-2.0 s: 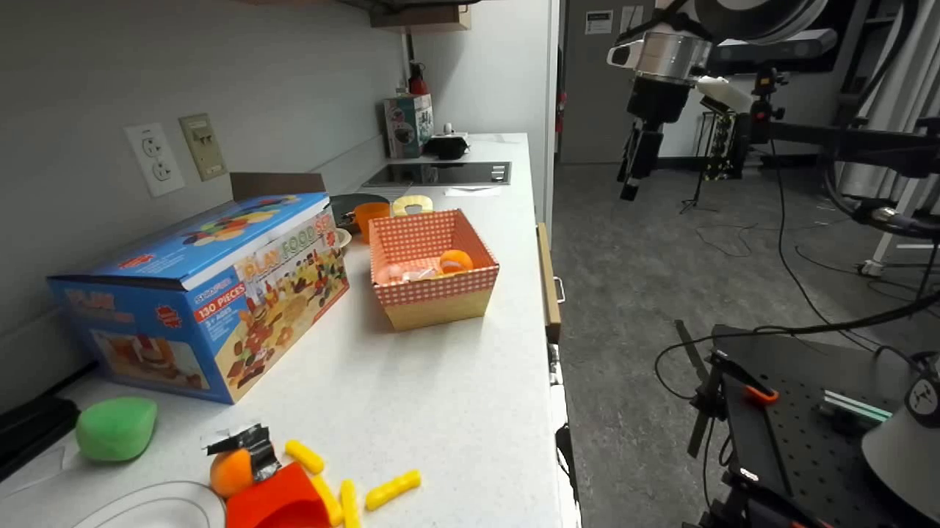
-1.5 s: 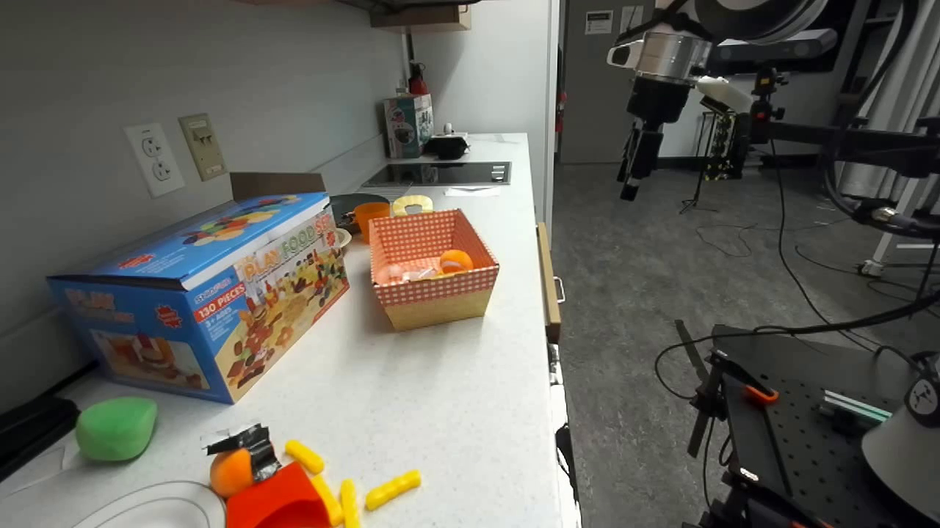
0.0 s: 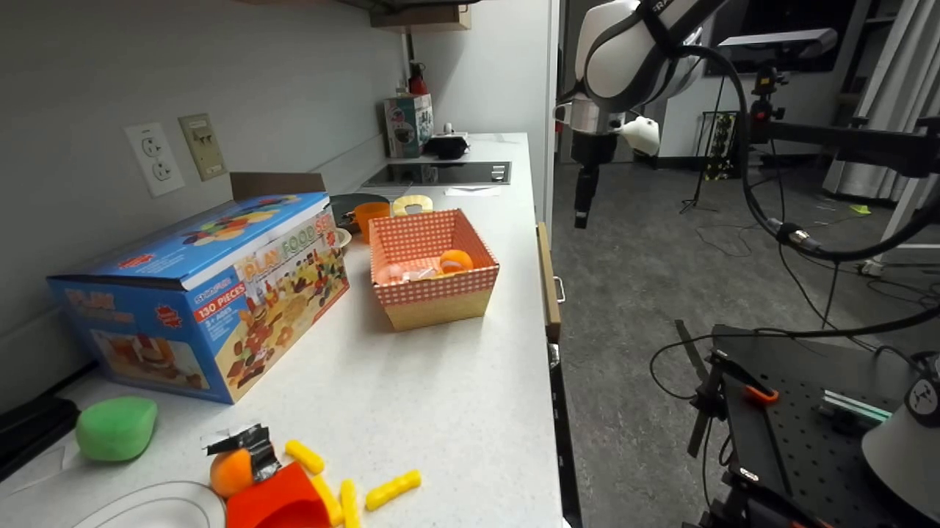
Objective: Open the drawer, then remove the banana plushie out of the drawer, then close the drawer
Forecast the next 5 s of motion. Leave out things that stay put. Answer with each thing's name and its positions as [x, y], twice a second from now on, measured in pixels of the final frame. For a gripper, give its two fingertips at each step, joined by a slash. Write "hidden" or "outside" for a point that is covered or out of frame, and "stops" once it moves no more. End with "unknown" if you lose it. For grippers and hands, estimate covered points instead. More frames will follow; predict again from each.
gripper: [585, 207]/[580, 226] [595, 221]/[591, 240] [592, 235]/[594, 258] [562, 232]/[564, 255] [563, 234]/[564, 256] [572, 239]/[570, 260] [568, 239]/[566, 260] [578, 257]/[571, 274] [570, 265]/[558, 278] [569, 274]/[555, 285] [577, 274]/[562, 285]

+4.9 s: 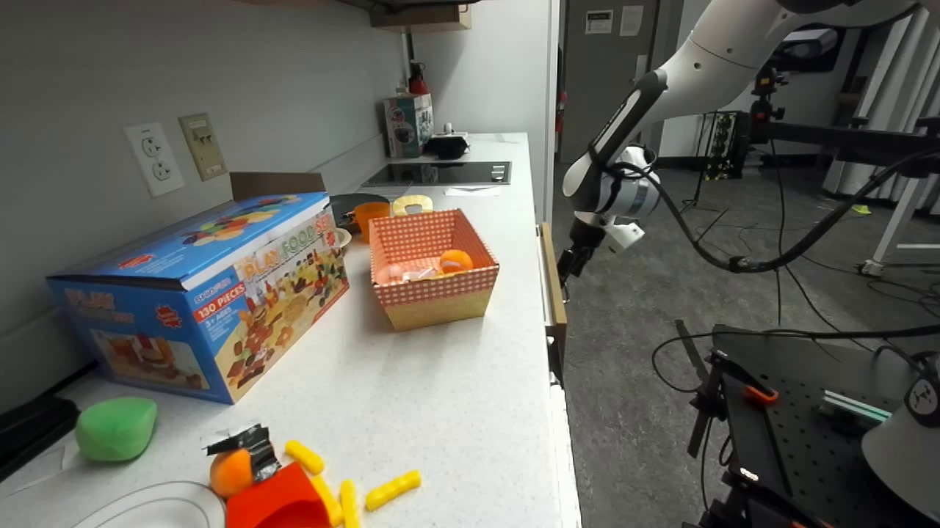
white drawer with wooden front: [552, 290] [566, 299] [566, 299] [566, 299] [566, 299] [566, 299] [567, 300] [571, 300] [583, 301] [603, 302] [608, 302]
gripper: [575, 274]/[560, 286] [594, 273]/[581, 285] [607, 271]/[599, 285] [595, 251]/[591, 266] [576, 234]/[574, 249] [563, 235]/[565, 251] [553, 248]/[556, 264] [555, 261]/[558, 277] [576, 262]/[579, 278] [622, 277]/[624, 291] [636, 277]/[637, 291]

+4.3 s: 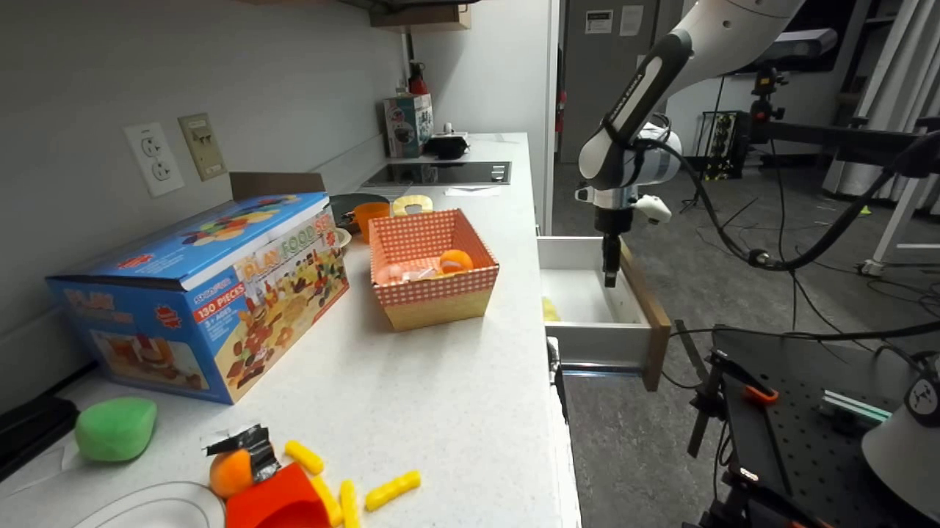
yellow banana plushie: [545, 314] [555, 314] [565, 315] [573, 315] [573, 315] [573, 315] [573, 315] [574, 317] [574, 318] [576, 312] [579, 307]
gripper: [608, 271]/[610, 285] [635, 280]/[636, 294] [630, 264]/[632, 279] [607, 240]/[611, 258] [592, 225]/[597, 245] [579, 240]/[582, 259] [568, 268]/[569, 286] [571, 297]/[572, 312] [571, 311]/[573, 323] [569, 319]/[570, 324] [575, 295]/[575, 297]

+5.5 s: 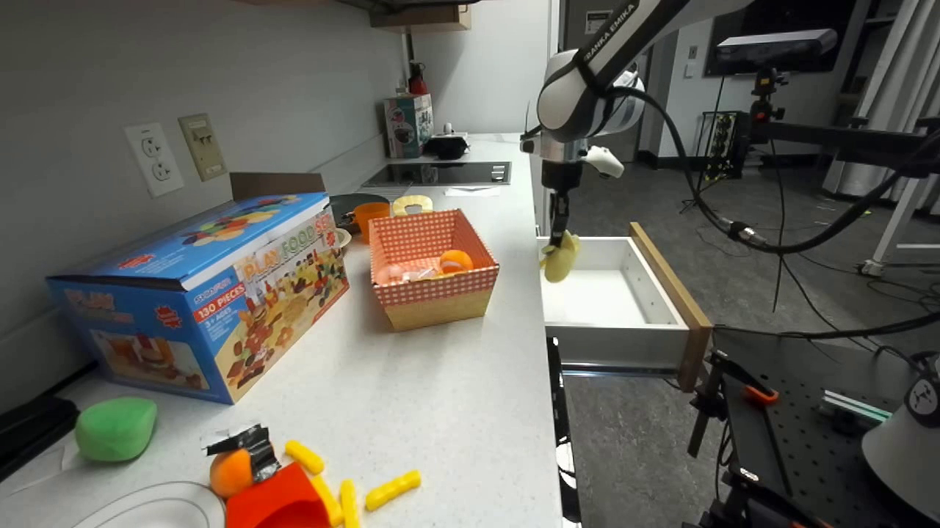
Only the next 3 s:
yellow banana plushie: [558, 258] [501, 201] [433, 179] [436, 215] [438, 242] stops
gripper: [556, 242]/[557, 245] [499, 181]/[500, 184] [432, 154]/[433, 159] [413, 170]/[418, 186] [428, 168]/[443, 201] [468, 165]/[480, 196] [494, 177]/[499, 205]

